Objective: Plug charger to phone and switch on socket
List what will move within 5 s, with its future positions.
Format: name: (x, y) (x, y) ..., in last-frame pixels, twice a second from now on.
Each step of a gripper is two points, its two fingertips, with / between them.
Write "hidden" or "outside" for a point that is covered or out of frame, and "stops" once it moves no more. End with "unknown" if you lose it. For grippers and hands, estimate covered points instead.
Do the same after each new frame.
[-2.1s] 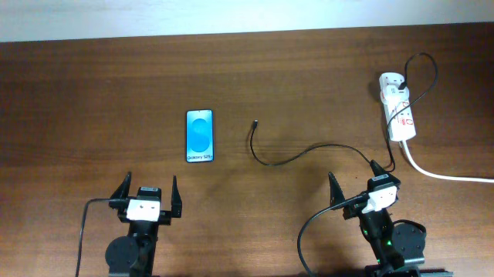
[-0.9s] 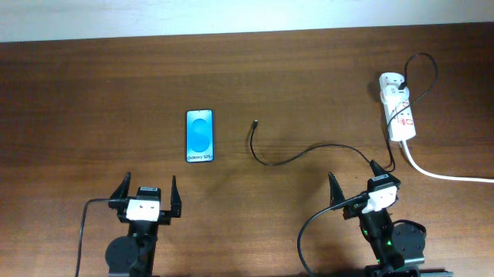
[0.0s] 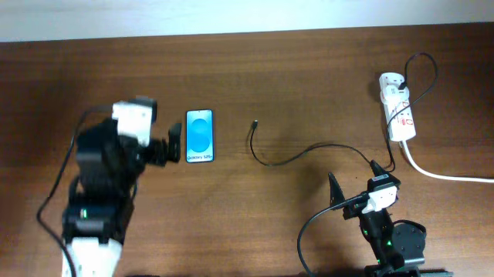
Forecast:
blue-screen Galaxy phone: (200, 135) (200, 135) (200, 135) (200, 135) (200, 135) (198, 115) (188, 95) (193, 120) (211, 148) (207, 147) (194, 136)
robot's left gripper: (134, 117)/(178, 126) (163, 117)/(198, 118) (181, 130)/(215, 131) (186, 135)/(218, 136) (188, 135)/(213, 134) (185, 114)/(212, 112) (175, 91)/(205, 89) (182, 110)/(215, 108) (194, 160)/(217, 143) (217, 162)/(232, 137) (187, 143)/(186, 112)

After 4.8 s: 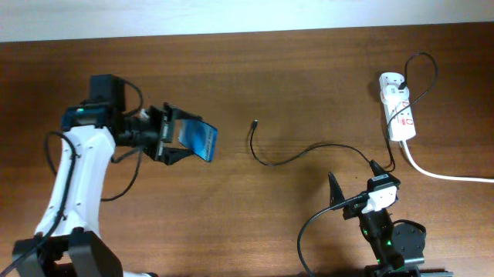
blue-screen Galaxy phone: (196, 138) (191, 132) (188, 128) (188, 128) (188, 128) (189, 132) (191, 137) (192, 141) (193, 146) (195, 149) (197, 151)
robot's left gripper: (196, 150)/(201, 120) (188, 142)/(186, 109) (189, 142)/(186, 109) (189, 142)/(186, 109) (188, 142)/(186, 109) (191, 146)/(191, 114) (187, 151)/(188, 120) (185, 152)/(187, 121) (182, 158)/(187, 128) (196, 164)/(201, 134) (196, 166)/(201, 137)
robot's right gripper: (331, 173)/(370, 162) (331, 173)/(370, 162) (331, 173)/(370, 162) (331, 173)/(370, 162) (331, 173)/(370, 162) (331, 173)/(370, 162) (327, 174)/(364, 161) (319, 161)/(353, 144) (298, 144)/(323, 138) (251, 137)/(270, 141) (232, 141)/(250, 146)

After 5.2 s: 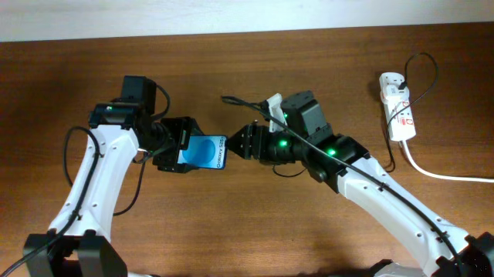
blue-screen Galaxy phone: (198, 152) (215, 157) (215, 157) (235, 154) (291, 104) (333, 105) (309, 99) (267, 90) (250, 88) (249, 87) (239, 85)
robot's left gripper: (197, 166)/(202, 137) (213, 171)/(220, 142) (213, 171)/(220, 142) (213, 176)/(222, 137) (232, 122)/(249, 94) (239, 92)/(251, 79) (236, 93)/(250, 79) (236, 85)/(248, 73) (242, 82)/(247, 72) (243, 79)/(245, 73) (243, 77)/(243, 76)
robot's right gripper: (226, 144)/(245, 149) (221, 156)/(234, 159) (223, 156)/(224, 156) (228, 157)/(228, 157) (300, 103)/(301, 103) (353, 115)/(353, 115) (289, 91)/(288, 91) (254, 91)/(253, 91) (252, 92)/(252, 92) stops

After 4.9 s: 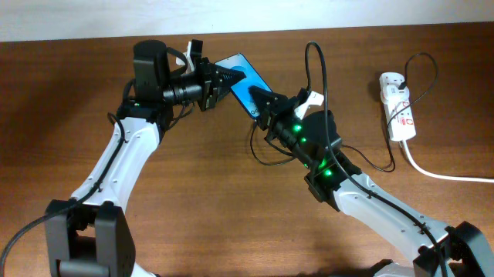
blue-screen Galaxy phone: (246, 86) (209, 79) (188, 91) (193, 114) (197, 113) (197, 114) (198, 116) (198, 115) (198, 109) (218, 96) (231, 101)
black charger cable: (351, 147) (351, 147) (351, 147) (351, 147) (351, 147) (351, 147) (351, 145) (354, 138) (366, 143) (347, 142) (347, 142)
robot's left gripper: (243, 77)/(243, 76) (220, 74)/(220, 73) (189, 87)/(189, 87) (193, 102)/(193, 102) (195, 103)/(195, 102) (195, 104)/(195, 104) (195, 105)/(196, 105) (195, 105)/(196, 105) (197, 99)/(197, 99) (217, 85)/(217, 85) (231, 91)/(231, 90)
robot's right gripper: (251, 90)/(251, 91) (271, 76)/(274, 90) (279, 151)/(289, 156) (280, 164)/(290, 165) (261, 121)/(271, 123) (246, 131)/(255, 134) (252, 131)/(252, 131) (273, 100)/(273, 100) (294, 164)/(295, 164) (246, 162)/(246, 161) (247, 159)/(247, 159)

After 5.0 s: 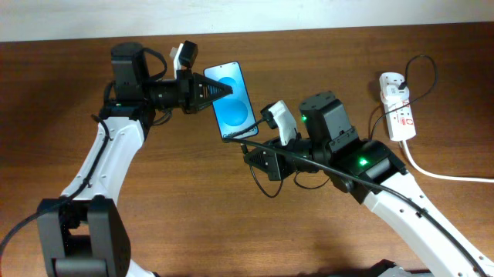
blue-screen Galaxy phone: (231, 101) (232, 102) (235, 100) (235, 101) (235, 101) (237, 101) (237, 97) (237, 104) (238, 110) (224, 126) (217, 133)
robot's left gripper: (231, 91)/(231, 90) (232, 91)/(232, 91) (234, 89)/(234, 89) (234, 90)/(234, 89) (236, 90)/(236, 90) (238, 90)/(238, 90) (237, 87)/(237, 87) (238, 87)/(238, 87) (239, 93)/(239, 93) (223, 116)/(223, 116) (215, 124)/(215, 124)
robot's right gripper: (247, 159)/(247, 159) (248, 157)/(248, 157) (249, 158)/(249, 158) (248, 156)/(249, 156) (247, 153)/(248, 153) (249, 152)/(249, 152) (251, 148)/(251, 148) (250, 146)/(252, 145) (248, 147)/(268, 141) (249, 148)/(271, 142) (248, 150)/(271, 145)

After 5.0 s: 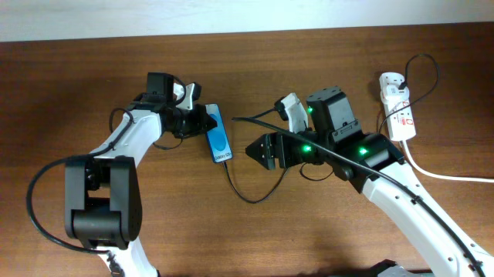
blue-screen Galaxy phone: (217, 133) (220, 138) (226, 144) stops
robot's left gripper: (215, 124)/(215, 124) (219, 129)/(220, 129) (226, 135)/(226, 135) (215, 141)/(224, 136) (199, 139)/(212, 134) (166, 105)/(185, 102) (132, 126)/(176, 122) stops
robot's right gripper: (248, 150)/(271, 145) (249, 153)/(272, 148) (250, 156)/(274, 151) (251, 157)/(274, 152) (251, 159)/(275, 154) (253, 161)/(277, 154) (258, 158)/(283, 151) (355, 112)/(385, 123) (434, 105)/(459, 128) (438, 104)/(464, 126) (423, 105)/(446, 124)

